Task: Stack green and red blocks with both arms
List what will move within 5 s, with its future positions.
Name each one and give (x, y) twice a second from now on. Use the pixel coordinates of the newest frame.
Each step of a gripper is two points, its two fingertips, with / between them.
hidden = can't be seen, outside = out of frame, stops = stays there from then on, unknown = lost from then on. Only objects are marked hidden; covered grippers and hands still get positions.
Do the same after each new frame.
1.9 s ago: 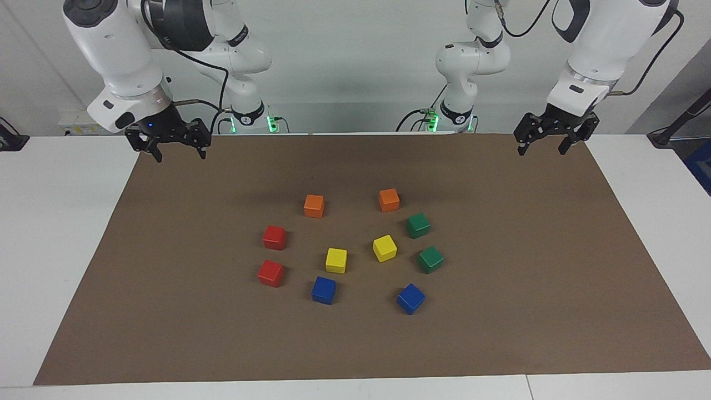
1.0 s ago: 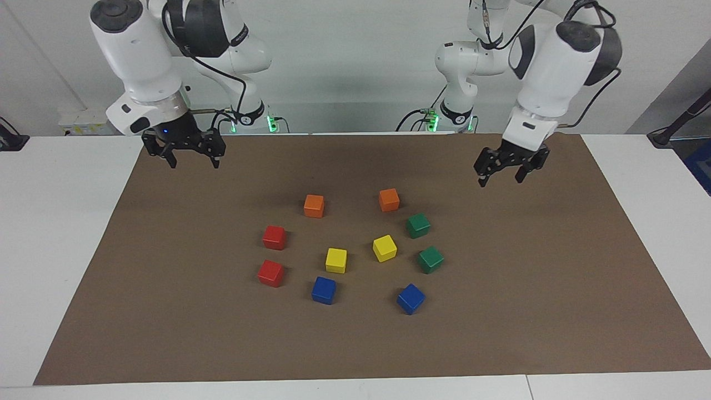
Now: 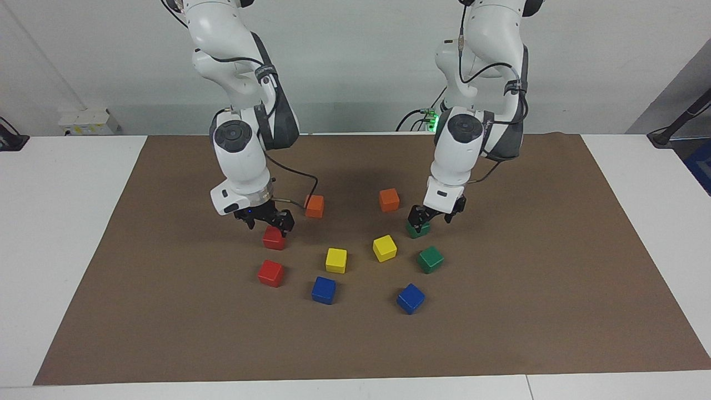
red cube: (274, 237) (274, 237) (274, 237) (273, 237) (272, 238) (224, 233) (184, 236) (184, 246) stops
green cube: (418, 226) (418, 226) (432, 226) (481, 229) (516, 233) (521, 242) stops
robot's left gripper: (415, 236)/(442, 226) (412, 238)/(437, 228) (407, 237)/(424, 228) (452, 234)/(467, 228) (511, 240)/(529, 238) (511, 246)/(528, 246) (506, 246)/(534, 245) (478, 255)/(504, 242) (434, 276)/(457, 259) (425, 275)/(448, 259) (423, 269)/(436, 260)
robot's right gripper: (253, 228)/(283, 235) (258, 228)/(286, 235) (261, 231)/(289, 237) (263, 236)/(289, 242) (267, 239)/(283, 243) (213, 233)/(231, 235) (177, 243)/(194, 243) (174, 246)/(198, 247) (165, 235)/(199, 238) (227, 246)/(258, 257) (249, 266)/(278, 279)

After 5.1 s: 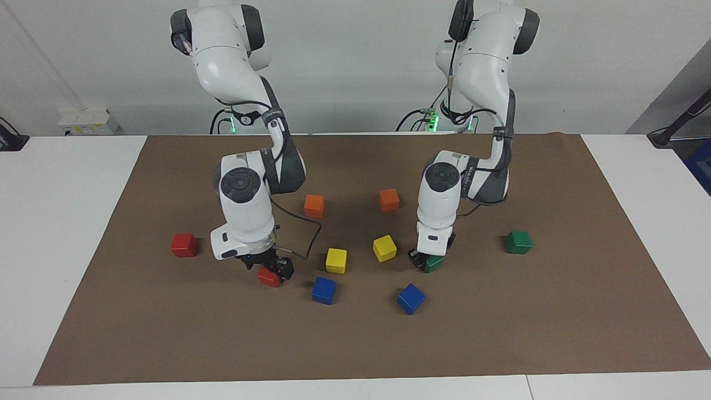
red cube: (271, 273) (270, 274) (269, 274) (246, 262) (182, 233) stops
green cube: (431, 259) (509, 234) (526, 234) stops
robot's left gripper: (425, 267)/(439, 258) (495, 238)/(513, 234) (524, 238)/(543, 237) (517, 239)/(535, 239) (518, 238)/(537, 238) (514, 240)/(538, 240) (514, 236)/(546, 236) (534, 190)/(569, 189) (534, 176)/(570, 174) (532, 173)/(568, 172) (535, 156)/(573, 155)
robot's right gripper: (251, 268)/(281, 280) (255, 275)/(284, 287) (262, 278)/(278, 285) (218, 259)/(238, 262) (159, 239)/(179, 238) (167, 243)/(186, 242) (169, 243)/(188, 242) (162, 235)/(195, 234) (150, 192)/(189, 188) (157, 159)/(197, 155) (163, 165)/(202, 160)

